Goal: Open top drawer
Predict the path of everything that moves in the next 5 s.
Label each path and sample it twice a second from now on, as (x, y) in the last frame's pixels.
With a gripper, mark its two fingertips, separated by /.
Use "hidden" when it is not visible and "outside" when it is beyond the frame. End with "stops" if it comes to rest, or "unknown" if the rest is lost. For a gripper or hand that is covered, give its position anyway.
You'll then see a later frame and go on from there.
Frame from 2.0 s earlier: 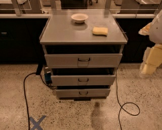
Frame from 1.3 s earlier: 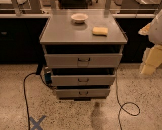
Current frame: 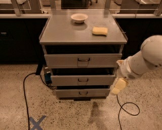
white gripper with yellow fingers: (117, 62)/(113, 94) (113, 61)/(106, 92) (112, 60)/(104, 91) (107, 59)/(100, 89) (101, 58)/(95, 86) (100, 56)/(94, 83) (99, 56)/(92, 82) (100, 56)/(93, 80) (102, 57)/(94, 78) (102, 54)/(93, 76) (102, 52)/(93, 75)

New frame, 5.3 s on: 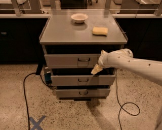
gray drawer with black handle: (83, 56) (83, 56) (83, 56) (83, 56) (83, 56) (83, 57) (84, 58) (84, 58) (84, 58) (84, 60) (84, 60)
white gripper with yellow fingers: (102, 51)/(93, 73) (101, 50)/(91, 73) (99, 50)/(90, 72) (98, 50)/(89, 71) (98, 51)/(89, 72) (98, 51)/(90, 72) (97, 52)/(91, 72) (96, 53)/(90, 73) (94, 53)/(89, 72) (92, 57)/(88, 77) (92, 58)/(88, 78)

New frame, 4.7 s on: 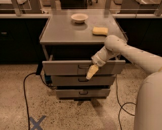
gray drawer with black handle: (84, 60) (84, 60) (84, 61) (84, 62) (84, 62) (84, 62) (84, 62) (84, 65) (84, 66) stops
white gripper with yellow fingers: (92, 58)/(88, 78) (91, 58)/(88, 79) (91, 58)/(88, 80) (90, 62)/(88, 88) (89, 61)/(87, 86) (88, 60)/(86, 85) (89, 60)/(86, 85) (86, 66)/(86, 90) (86, 68)/(86, 92) (86, 69)/(86, 94) (86, 71)/(87, 95)

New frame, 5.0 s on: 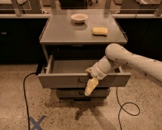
gray drawer with black handle: (84, 67) (84, 69) (84, 69) (84, 70) (85, 74) (85, 74) (85, 78) (85, 78) (85, 78) (85, 80) (85, 81)
white gripper with yellow fingers: (86, 71)/(87, 95) (86, 73)/(88, 99) (86, 73)/(88, 99) (86, 75)/(88, 103) (83, 82)/(87, 110) (84, 82)/(87, 112) (89, 88)/(92, 121) (89, 88)/(92, 121) (87, 90)/(90, 121) (86, 93)/(91, 125) (86, 96)/(91, 129)

